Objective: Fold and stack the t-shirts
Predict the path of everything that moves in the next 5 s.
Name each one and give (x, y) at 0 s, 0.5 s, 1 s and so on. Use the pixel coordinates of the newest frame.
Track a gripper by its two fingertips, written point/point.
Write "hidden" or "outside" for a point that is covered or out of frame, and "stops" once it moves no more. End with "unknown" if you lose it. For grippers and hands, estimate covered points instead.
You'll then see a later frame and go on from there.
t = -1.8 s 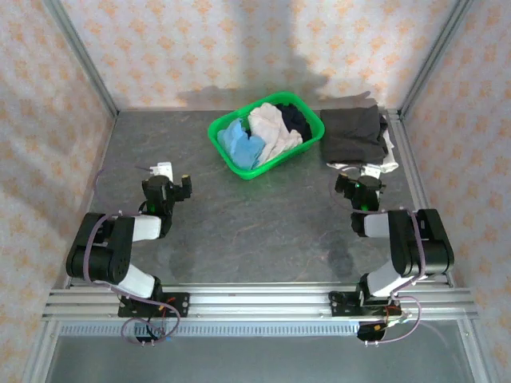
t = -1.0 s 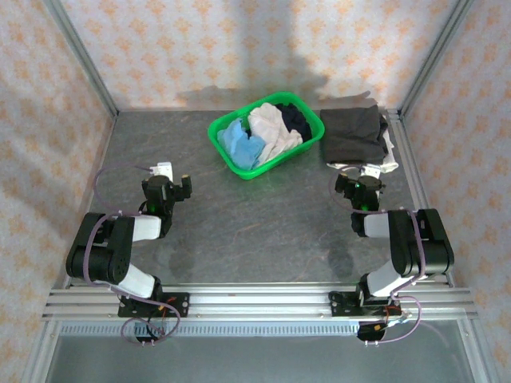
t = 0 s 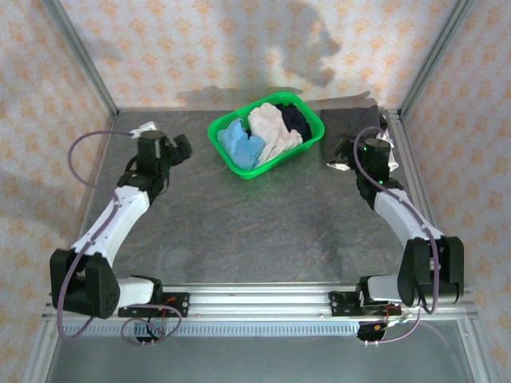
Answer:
green plastic basket: (266, 134) (259, 134) (251, 133) (247, 133) (240, 133) (206, 134) (174, 132) (143, 130) stops
white t-shirt with robot print: (272, 132) (265, 132) (258, 131) (253, 131) (246, 131) (213, 131) (180, 130) (146, 129) (141, 129) (143, 127) (145, 120)
robot's left gripper: (154, 153)/(181, 141) (214, 152)/(239, 150) (222, 161)/(229, 161) (230, 154)/(252, 161) (247, 168)/(254, 173) (207, 158)/(209, 160) (165, 152)/(168, 153) (158, 133)/(176, 137) (144, 114)/(159, 107) (165, 123)/(169, 121) (155, 107)/(155, 106)
robot's right gripper: (346, 145)/(368, 160) (311, 148)/(332, 161) (299, 138)/(311, 148) (302, 145)/(316, 154) (329, 158)/(346, 170) (335, 154)/(353, 167) (341, 155)/(360, 168) (345, 159)/(365, 172) (344, 162)/(362, 173) stops

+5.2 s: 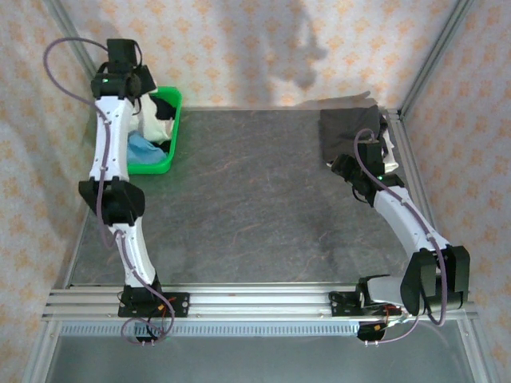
white t-shirt with robot print: (145, 117) (180, 122) (215, 127) (250, 183) (251, 198) (250, 198) (248, 196) (225, 189) (240, 199) (245, 201) (242, 191)
robot's left gripper: (138, 84)/(138, 84) (128, 45)/(128, 45) outside (201, 131)/(213, 123) (214, 175)/(232, 173) (222, 187)/(222, 187) (220, 179)/(220, 179) (200, 149)/(200, 149) (210, 132)/(226, 131) (211, 200)/(234, 207) (217, 219)/(217, 219)
robot's right gripper: (340, 164)/(357, 174) (333, 162)/(349, 171) (312, 155)/(327, 163) (311, 170)/(327, 178) (280, 210)/(300, 211) (264, 241)/(283, 233) (255, 245)/(264, 240) (290, 189)/(290, 189) (308, 154)/(311, 154) (301, 198)/(321, 200) (289, 209)/(298, 209)

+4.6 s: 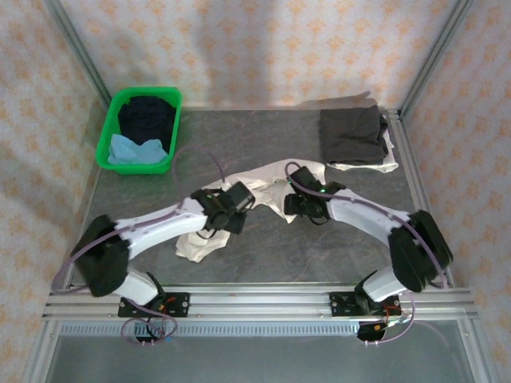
white t-shirt with robot print: (245, 201) (241, 189) (242, 185) (251, 193) (252, 193) (253, 176) (263, 135) (261, 168) (264, 173) (262, 170) (258, 168)
robot's left gripper: (211, 212)/(235, 220) (215, 211)/(215, 211) (176, 154)/(191, 150) (207, 177)/(227, 179) (214, 182)/(231, 185) (218, 172)/(219, 172) (197, 88)/(197, 88) (195, 166)/(212, 166) (207, 177)/(223, 180) (205, 175)/(205, 175) (203, 100)/(208, 100)
robot's right gripper: (292, 206)/(311, 207) (297, 207)/(299, 207) (332, 153)/(332, 153) (328, 191)/(328, 191) (330, 194)/(330, 194) (334, 179)/(334, 179) (336, 98)/(336, 98) (333, 191)/(333, 191) (338, 198)/(338, 198) (342, 197)/(342, 197) (347, 196)/(347, 196)

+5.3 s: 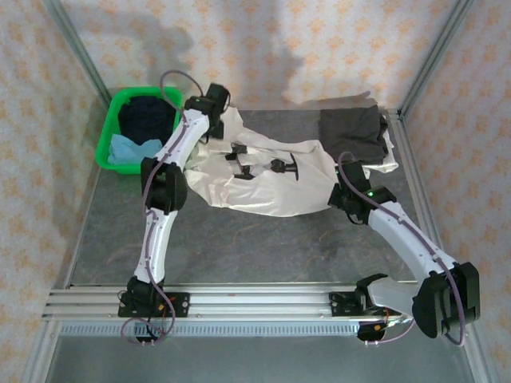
white t-shirt with robot print: (256, 166) (256, 166) (256, 166) (256, 166) (256, 166) (253, 165) (245, 158) (227, 132) (229, 140) (249, 176) (249, 179)
robot's left gripper: (197, 132)/(213, 133) (217, 164)/(234, 169) (215, 172)/(222, 173) (216, 175)/(227, 176) (221, 175)/(221, 175) (179, 151)/(179, 151) (145, 94)/(145, 94) (147, 45)/(147, 45) (159, 155)/(159, 155) (162, 199)/(162, 199) (152, 201)/(172, 195)
robot's right gripper: (343, 197)/(343, 197) (341, 197)/(341, 197) (341, 197)/(341, 197) (341, 197)/(341, 197) (342, 197)/(342, 197) (346, 178)/(346, 178) (341, 97)/(341, 97) (341, 47)/(341, 47) (335, 159)/(335, 159) (340, 152)/(352, 155) (352, 143)/(360, 146)

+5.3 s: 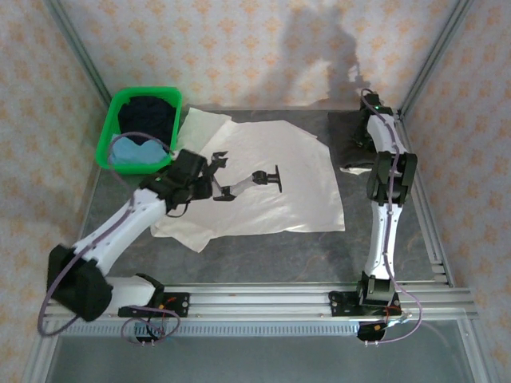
white t-shirt with robot print: (249, 179) (249, 179) (255, 189) (258, 194) stops
robot's left gripper: (185, 187)/(205, 185) (225, 198)/(240, 199) (243, 217)/(259, 218) (222, 155)/(237, 152) (210, 161)/(225, 159) stops
robot's right gripper: (364, 146)/(372, 150) (361, 146)/(372, 152) (323, 213)/(334, 217) (316, 217)/(329, 222) (307, 139)/(329, 142) (307, 145)/(313, 145) (276, 183)/(291, 180) (309, 141)/(323, 143) (295, 151)/(308, 153) (302, 146)/(302, 146) (290, 144)/(303, 144)

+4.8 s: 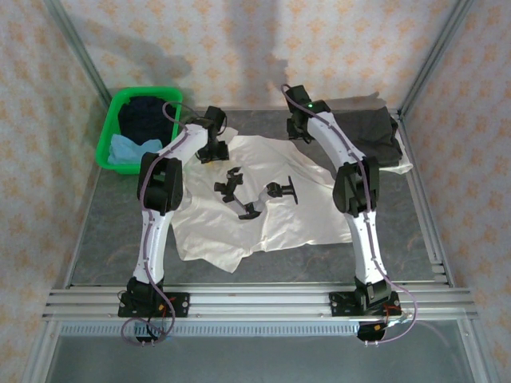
robot's right gripper: (296, 135)/(307, 134) (293, 153)/(297, 153) (274, 165)/(282, 163) (293, 159)/(311, 160) (294, 167)/(297, 168) (286, 199)/(286, 199) (289, 167)/(303, 168) (290, 182)/(301, 182) (299, 182)/(300, 182) (303, 158)/(307, 157) (300, 170)/(312, 168)

